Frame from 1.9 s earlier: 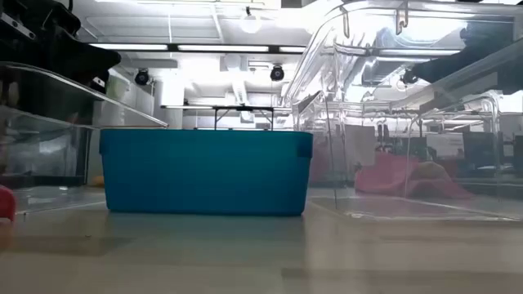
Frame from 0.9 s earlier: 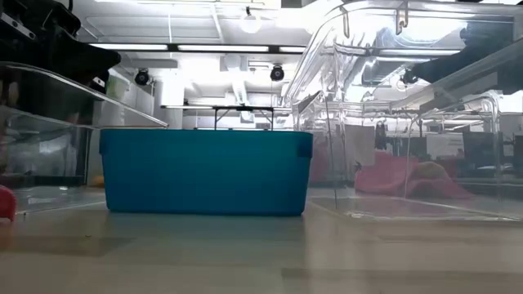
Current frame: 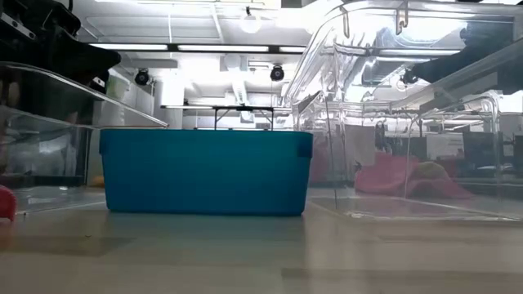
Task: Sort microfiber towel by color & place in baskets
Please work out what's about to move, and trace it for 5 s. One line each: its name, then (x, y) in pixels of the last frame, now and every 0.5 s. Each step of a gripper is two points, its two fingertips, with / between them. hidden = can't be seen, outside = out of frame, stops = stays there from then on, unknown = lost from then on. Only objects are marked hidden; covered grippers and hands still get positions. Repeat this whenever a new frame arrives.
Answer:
orange towel: (155, 176) (155, 176) (155, 176) (155, 176) (155, 176) (155, 176) (155, 176) (181, 157) (201, 92) (209, 77) (218, 109)
robot's left gripper: (119, 59)/(119, 58) (119, 59)/(119, 58) (118, 21)/(118, 21) outside (203, 93)/(205, 92) (184, 134)/(195, 132) (165, 176)/(175, 177) (183, 169)/(183, 169) (218, 19)/(218, 19) (242, 31)/(242, 31) (226, 75)/(226, 70)

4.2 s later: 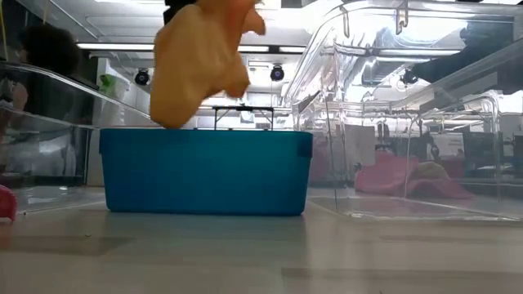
orange towel: (203, 57) (213, 89) (222, 122) (225, 141) (222, 152) (220, 163) stops
yellow towel: (428, 177) (428, 177) (428, 177) (428, 177) (428, 177) (428, 177) (428, 177) (428, 177) (416, 146) (355, 58) (296, 15)
pink towel: (404, 178) (404, 178) (404, 178) (404, 178) (404, 178) (404, 178) (404, 178) (404, 178) (410, 180) (415, 182) (415, 183)
robot's left gripper: (221, 11)/(221, 11) (229, 54)/(229, 54) (225, 72)/(225, 56) (234, 34)/(233, 17) (239, 33)/(244, 17) (235, 41)/(241, 27) (195, 17)/(200, 2) (183, 24)/(188, 11) outside outside outside
robot's right gripper: (411, 70)/(411, 70) (411, 70)/(411, 70) (411, 70)/(411, 70) (411, 70)/(411, 70) (419, 23)/(419, 23) (390, 80)/(393, 84) (423, 158)/(452, 164) (423, 194)/(452, 198) (420, 143)/(421, 143) (355, 38)/(355, 38) outside

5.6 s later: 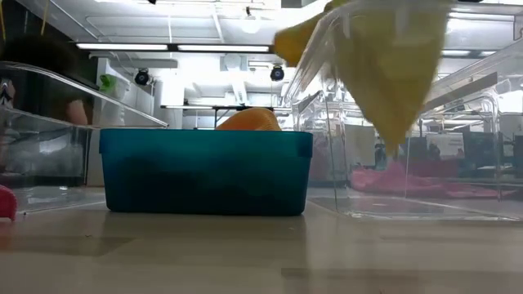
yellow towel: (380, 53) (418, 131) (410, 155) (410, 155) (410, 155) (410, 155) (410, 155) (410, 163) (410, 172) stops
yellow towel: hidden hidden hidden hidden hidden (490, 102) (383, 43) (369, 62) (386, 103) (396, 125) (397, 121)
robot's left gripper: outside (207, 4)/outside (215, 13)/(221, 2) (214, 11)/(220, 0) (213, 13)/(219, 3) outside (213, 0)/outside outside outside outside outside
robot's right gripper: outside outside/(409, 27) outside outside outside outside outside (391, 16)/(391, 16) (397, 77)/(397, 78) (406, 82)/(398, 107) outside/(361, 23)

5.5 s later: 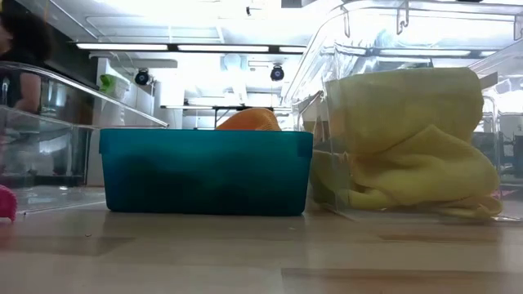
orange towel: hidden hidden hidden hidden hidden hidden (227, 75) (229, 99) (227, 118) (226, 122) (226, 123)
fluffy pink towel: (2, 203) (2, 201) (7, 198) (31, 189) (55, 179) (74, 176) (78, 178) (78, 181) stops
robot's left gripper: outside outside outside outside outside outside outside (230, 82)/(230, 82) (245, 96)/(246, 95) (233, 39)/(239, 14) outside

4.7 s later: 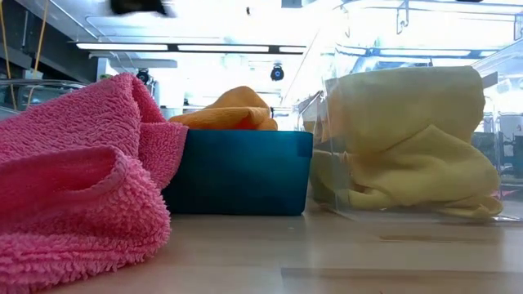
fluffy pink towel: (78, 183) (78, 183) (78, 192) (45, 127) hidden (89, 79) (60, 148) (69, 149) (68, 161) (64, 167) (64, 167)
shallow clear plastic bin: (56, 147) (56, 147) (65, 151) stops
robot's left gripper: (175, 13)/outside outside outside outside outside (104, 27)/(104, 27) (105, 104)/(105, 104) (101, 114)/(101, 114) (77, 138)/(67, 137) (75, 49)/(48, 25) outside
robot's right gripper: outside outside outside outside outside outside outside outside outside/(331, 2) outside outside

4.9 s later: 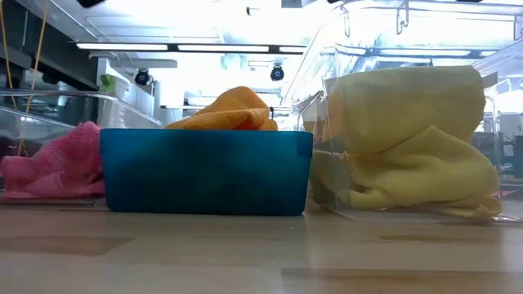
pink towel: (415, 183) (415, 183) (415, 183) (415, 183) hidden hidden (330, 94) (244, 76) (233, 48) (227, 18) (223, 9)
robot's left gripper: outside outside (175, 9)/outside (183, 21)/(189, 8) (185, 22)/(187, 8) (169, 7)/outside outside outside outside outside outside
robot's right gripper: outside (357, 43)/(382, 50) (358, 123)/(378, 127) (379, 169)/(403, 174) (374, 198)/(399, 201) (372, 159)/(373, 159) (318, 44)/(318, 44) (240, 26)/(240, 26) outside outside outside

